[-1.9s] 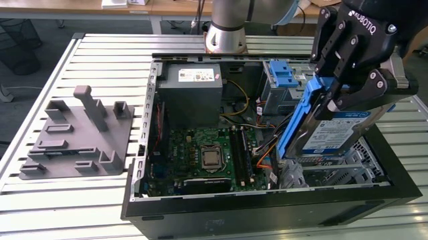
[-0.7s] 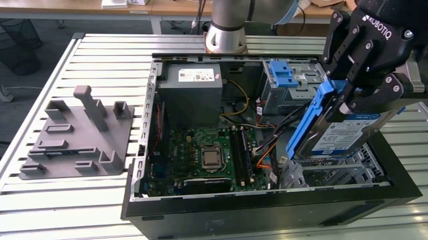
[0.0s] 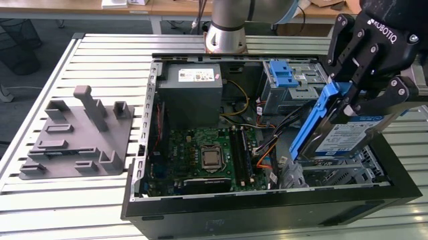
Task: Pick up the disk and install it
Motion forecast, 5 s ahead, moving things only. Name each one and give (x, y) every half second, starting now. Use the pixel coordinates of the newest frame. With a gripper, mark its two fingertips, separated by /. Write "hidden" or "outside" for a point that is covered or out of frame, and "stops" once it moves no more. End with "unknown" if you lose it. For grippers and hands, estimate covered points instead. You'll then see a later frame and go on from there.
hard disk in blue caddy: (346, 124) (349, 125) (351, 126) (353, 127) (352, 127) (352, 129) (351, 130) (350, 131) (350, 132) (343, 141) (326, 161)
gripper: (328, 104)/(336, 120) (332, 105)/(340, 121) (335, 106)/(343, 121) (337, 107)/(346, 122) (337, 108)/(345, 124) (336, 110)/(345, 125) (336, 111)/(344, 127) (335, 113)/(343, 129) stops

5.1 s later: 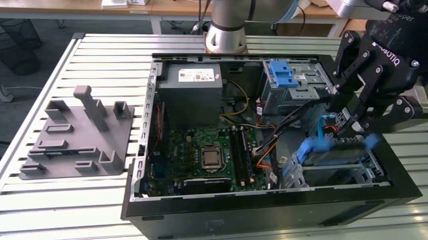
hard disk in blue caddy: (323, 165) (319, 170) (316, 174) stops
gripper: (334, 114)/(343, 132) (332, 112)/(343, 135) (329, 118)/(339, 138) (328, 127)/(333, 137) (328, 135)/(328, 135) (325, 138)/(326, 139) (325, 139)/(325, 139) (323, 141)/(323, 142) stops

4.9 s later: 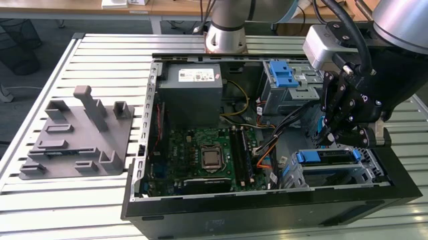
gripper: (323, 142)/(323, 142) (322, 140)/(324, 144) (324, 138)/(327, 146) (328, 138)/(332, 146) (334, 138)/(337, 146) (337, 137)/(341, 146) (338, 137)/(342, 146) (340, 136)/(344, 145) (342, 135)/(346, 143) stops

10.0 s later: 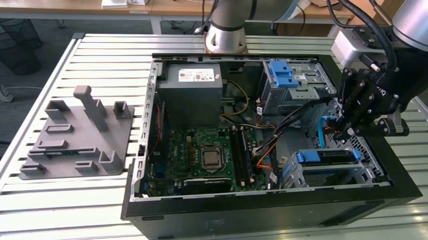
gripper: (339, 130)/(343, 137) (339, 130)/(343, 137) (339, 130)/(343, 138) (340, 131)/(344, 139) (340, 132)/(344, 139) (341, 134)/(343, 137) (342, 135)/(343, 138) (342, 135)/(343, 138) (342, 137)/(344, 140) (343, 139)/(344, 142) (343, 140)/(344, 143)

